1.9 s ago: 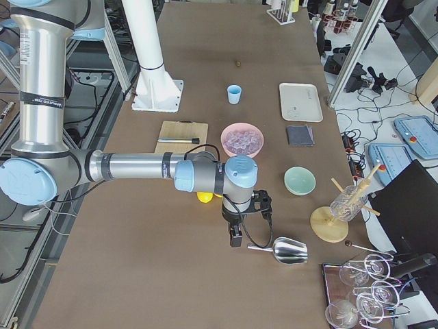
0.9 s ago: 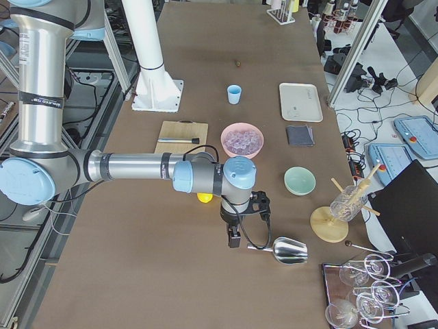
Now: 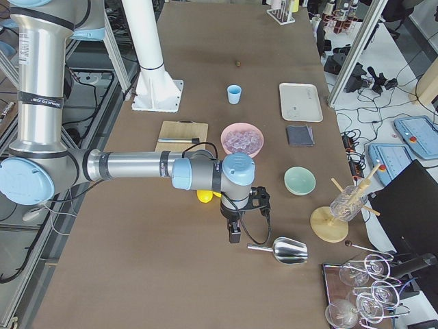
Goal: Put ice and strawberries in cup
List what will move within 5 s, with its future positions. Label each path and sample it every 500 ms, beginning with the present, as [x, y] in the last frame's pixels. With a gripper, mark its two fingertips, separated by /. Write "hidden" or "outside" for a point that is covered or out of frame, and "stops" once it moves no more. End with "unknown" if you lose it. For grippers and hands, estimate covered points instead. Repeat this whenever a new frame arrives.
robot's right gripper: [228, 215]/[232, 239] [229, 213]/[233, 237] [231, 202]/[234, 226] [237, 177]/[236, 199] [240, 153]/[237, 172] [245, 137]/[240, 153] [241, 134]/[235, 149] [238, 137]/[235, 146] stops

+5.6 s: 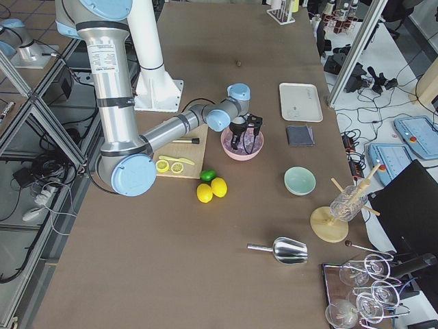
clear ice cube: [235, 148] [237, 136] [239, 123] [242, 111] hidden hidden hidden hidden hidden hidden hidden
robot's right gripper: [237, 142]/[235, 149] [237, 143]/[236, 148] [241, 133]/[239, 138] [244, 106]/[242, 110] [237, 83]/[235, 86] [235, 80]/[233, 84] [235, 84]/[233, 87] [238, 83]/[234, 91] [244, 91]/[241, 100] [247, 107]/[245, 116] [244, 117]/[243, 126]

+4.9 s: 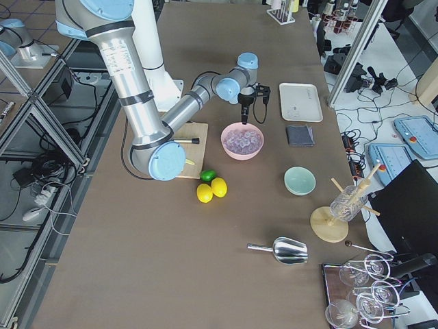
clear ice cube: [231, 141] [231, 141] [231, 141] [231, 141] [231, 141] [231, 141] [231, 140] [231, 138] [231, 134] [233, 110] hidden
robot's right gripper: [245, 115]/[244, 124] [238, 122]/[240, 131] [234, 127]/[238, 134] [231, 131]/[238, 139] [229, 135]/[236, 143] [227, 136]/[233, 143] [228, 137]/[234, 144] [230, 138]/[232, 142] [232, 133]/[234, 136] [234, 109]/[236, 113] [232, 87]/[233, 90]

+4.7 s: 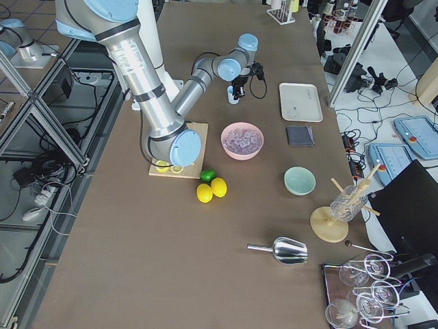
robot's right gripper: [234, 96]/[235, 99] [231, 83]/[232, 86] [230, 82]/[230, 85] [230, 82]/[231, 88] [236, 85]/[237, 94] [242, 102]/[243, 112] [236, 116]/[237, 131] [232, 126]/[234, 140] [229, 134]/[231, 145] [227, 136]/[229, 146] [227, 138]/[229, 147]

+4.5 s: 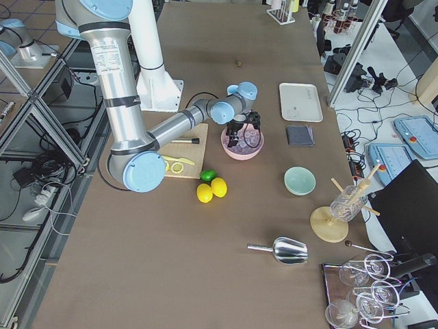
clear ice cube: [229, 145] [228, 144] [227, 144] [230, 136] [234, 122] [238, 103] hidden hidden hidden hidden hidden
robot's left gripper: outside outside outside outside outside outside outside outside outside [243, 2]/[244, 4] [245, 31]/[248, 34]
robot's right gripper: [227, 135]/[229, 146] [227, 138]/[229, 147] [227, 139]/[228, 147] [228, 140]/[229, 144] [235, 126]/[236, 130] [239, 97]/[239, 101] [238, 87]/[237, 90] [236, 86]/[235, 89] [235, 81]/[234, 90] [243, 87]/[243, 101] [250, 106]/[253, 121]

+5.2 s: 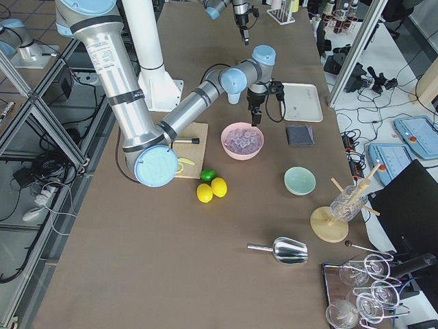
small red strawberry: [238, 64] [238, 64] [238, 64] [238, 64] [238, 63] [237, 61] [232, 71] hidden hidden hidden hidden
robot's left gripper: [242, 40]/[245, 45] [241, 54]/[242, 60] [239, 59]/[239, 65] [238, 61]/[239, 64] [238, 59]/[238, 61] [236, 59]/[237, 61] [231, 70]/[233, 72] [232, 79]/[233, 81] [232, 81]/[234, 84] [237, 65]/[240, 73] [255, 28]/[254, 35]
robot's right gripper: [250, 110]/[253, 125] [248, 117]/[252, 132] [247, 119]/[251, 134] [247, 118]/[251, 133] [247, 118]/[251, 133] [248, 121]/[252, 137] [248, 128]/[253, 144] [246, 130]/[251, 146] [246, 130]/[251, 147] [246, 136]/[251, 152] [251, 164]/[259, 183]

